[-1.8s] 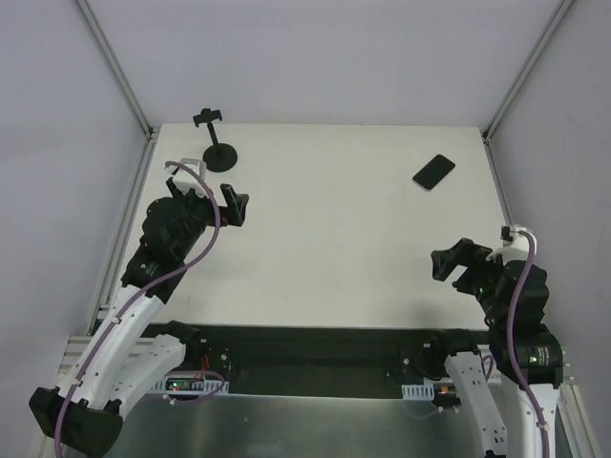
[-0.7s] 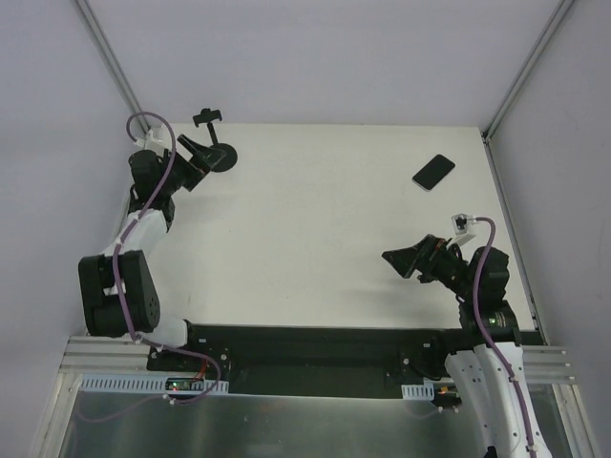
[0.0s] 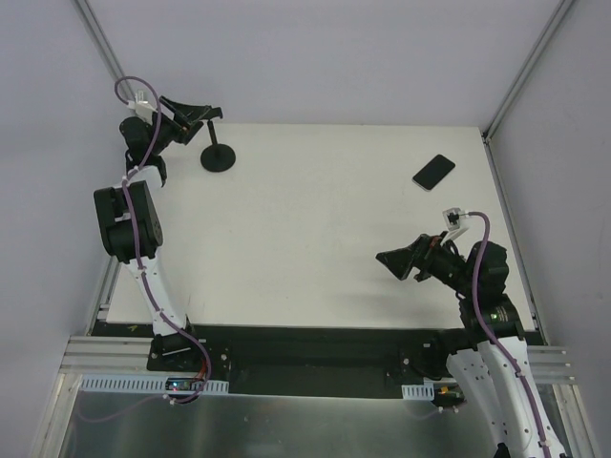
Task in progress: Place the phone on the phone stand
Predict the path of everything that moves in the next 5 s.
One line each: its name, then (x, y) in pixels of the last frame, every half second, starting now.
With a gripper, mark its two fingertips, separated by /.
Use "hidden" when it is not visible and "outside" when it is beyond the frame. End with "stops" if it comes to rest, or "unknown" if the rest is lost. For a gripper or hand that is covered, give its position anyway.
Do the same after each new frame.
black phone stand: (215, 141) (212, 143) (212, 155) (231, 197) (243, 221) stops
robot's left gripper: (201, 119)/(205, 106) (203, 118)/(205, 111) (209, 134)/(211, 126) (237, 181)/(239, 174) (242, 209)/(244, 196) (210, 216)/(225, 200) (167, 172)/(196, 158) (171, 177)/(197, 163) (176, 183)/(195, 167) stops
robot's right gripper: (377, 254)/(396, 251) (377, 256)/(397, 253) (378, 255)/(398, 255) (368, 266)/(391, 271) (376, 275)/(402, 282) (385, 272)/(415, 280) (391, 256)/(424, 266) (412, 195)/(438, 214) (423, 167)/(447, 183) (425, 172)/(448, 186) (425, 166)/(446, 181)

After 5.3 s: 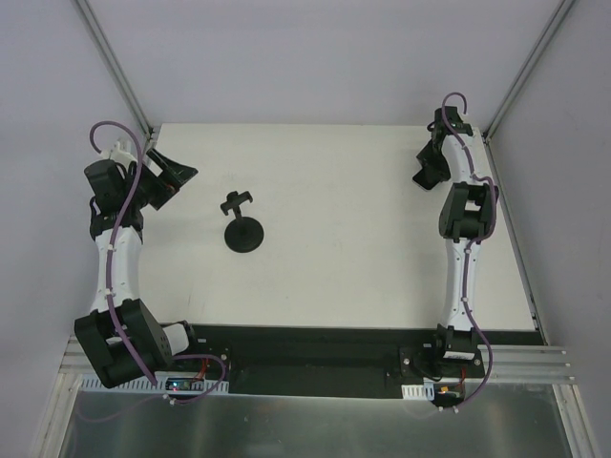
black smartphone: (433, 172) (413, 191) (401, 231) (398, 252) (398, 252) (398, 252) (396, 255) (391, 259) (385, 257) (375, 256) (371, 258)
robot's left gripper: (179, 184)/(195, 168) (180, 184)/(196, 168) (181, 185)/(197, 169) (182, 185)/(197, 169) (185, 187)/(199, 171) (185, 187)/(199, 171) (184, 186)/(198, 170) (185, 188)/(201, 173) (191, 188)/(207, 175) (199, 180)/(216, 169) (265, 203)/(285, 208)
robot's right gripper: (426, 168)/(443, 180) (406, 179)/(425, 189) (384, 241)/(408, 249) (380, 256)/(411, 261) (385, 247)/(416, 251) (387, 248)/(410, 252) (384, 252)/(407, 255) (381, 257)/(403, 260) (373, 254)/(395, 256) (367, 254)/(388, 254) (372, 250)/(379, 249)

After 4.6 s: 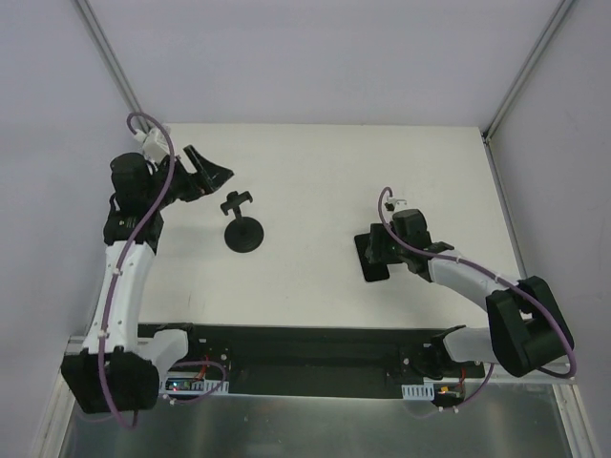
black smartphone: (371, 258) (371, 258) (371, 258) (371, 258) (371, 258) (371, 261) (368, 265) (361, 263) (357, 263) stops
robot's left gripper: (213, 177)/(232, 170) (287, 234)/(308, 243) (280, 266)/(297, 277) (282, 277)/(298, 284) (288, 274)/(304, 279) (291, 266)/(312, 269) (303, 262)/(325, 262) (329, 246)/(348, 243) (323, 243)/(342, 241) (342, 247)/(352, 246) (348, 253)/(350, 253)
robot's right gripper: (367, 253)/(386, 252) (362, 249)/(389, 247) (357, 255)/(386, 248) (355, 252)/(384, 247) (360, 249)/(379, 247) (358, 253)/(378, 250) (353, 257)/(372, 253) (346, 254)/(364, 247) (344, 254)/(360, 245) (340, 257)/(356, 246) (340, 258)/(356, 247)

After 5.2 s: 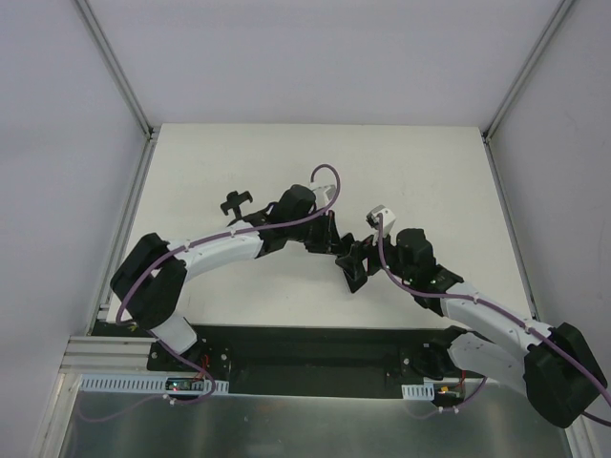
black smartphone: (351, 263) (322, 239) (265, 231) (253, 241) (246, 249) (257, 251) (258, 251) (238, 241) (203, 249) (200, 253) (205, 255)
robot's left gripper: (346, 252)/(347, 252) (314, 231)/(315, 231) (256, 226)/(257, 227) (240, 238)/(241, 239) (238, 246)/(240, 247) (249, 242)/(250, 244) (259, 237)/(262, 240) (240, 228)/(241, 229) (200, 234)/(202, 235) (198, 239)/(200, 240) (200, 242)/(202, 242)
robot's right gripper: (336, 260)/(355, 246) (342, 251)/(367, 236) (292, 216)/(312, 193) (260, 226)/(267, 203) (256, 256)/(252, 235) (255, 266)/(254, 265) (255, 266)/(254, 265) (252, 245)/(255, 226) (258, 209)/(267, 203) (246, 202)/(252, 197) (248, 199)/(250, 197)

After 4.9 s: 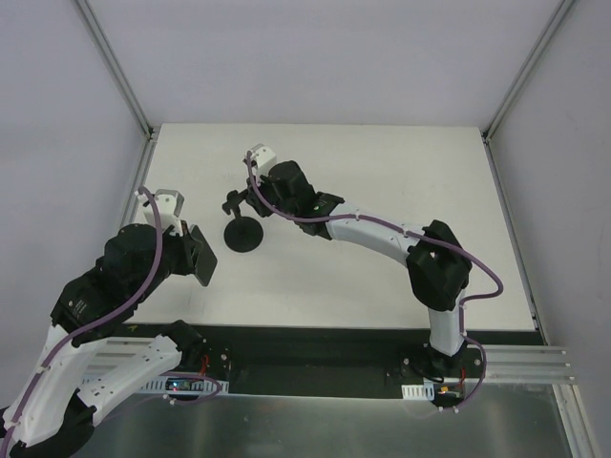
black phone stand: (243, 222) (241, 228) (249, 248) (254, 258) (256, 259) (255, 258) (251, 261) (247, 268) (242, 256) (253, 259) (224, 248)
black smartphone: (201, 255) (229, 254) (264, 241) (276, 234) (270, 231) (263, 234) (262, 240) (260, 244) (248, 242) (248, 241) (220, 228)
robot's left gripper: (200, 241)/(202, 242) (230, 240)/(232, 241) (280, 225)/(281, 227) (287, 222)/(287, 223) (282, 221)/(283, 222) (270, 223)/(271, 225) (274, 234)/(275, 235) (270, 234)/(271, 235) (249, 227)/(250, 228) (240, 221)/(241, 222) (222, 210)/(224, 211)
robot's right gripper: (248, 199)/(250, 197) (247, 207)/(249, 205) (258, 222)/(259, 220) (262, 228)/(262, 226) (263, 227)/(263, 225) (257, 228)/(258, 226) (256, 231)/(256, 229) (254, 232)/(254, 230) (253, 225)/(254, 223) (258, 223)/(259, 222) (248, 239)/(252, 237)

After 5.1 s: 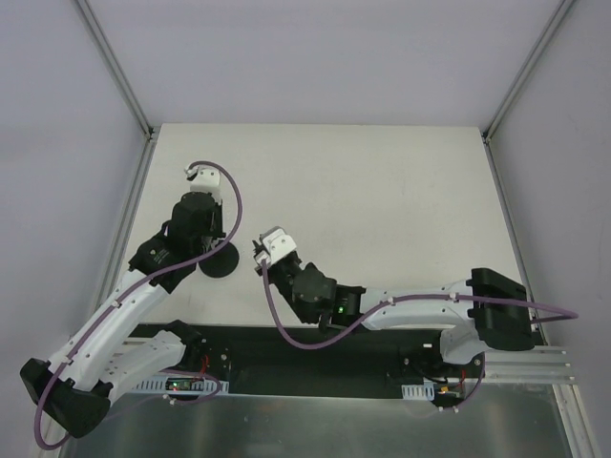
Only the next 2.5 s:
black phone stand: (216, 244) (206, 241) (164, 211) (158, 209) stops
black smartphone: (212, 225) (200, 221) (158, 186) (150, 184) stops
robot's left gripper: (214, 212)/(216, 212) (203, 211)/(205, 212) (155, 166)/(157, 167) (151, 168)/(153, 168) (126, 157)/(155, 164) (151, 156)/(187, 156)
robot's right gripper: (255, 238)/(261, 235) (296, 202)/(306, 197) (299, 203)/(309, 197) (306, 198)/(315, 192) (307, 198)/(315, 192) (319, 199)/(331, 193)

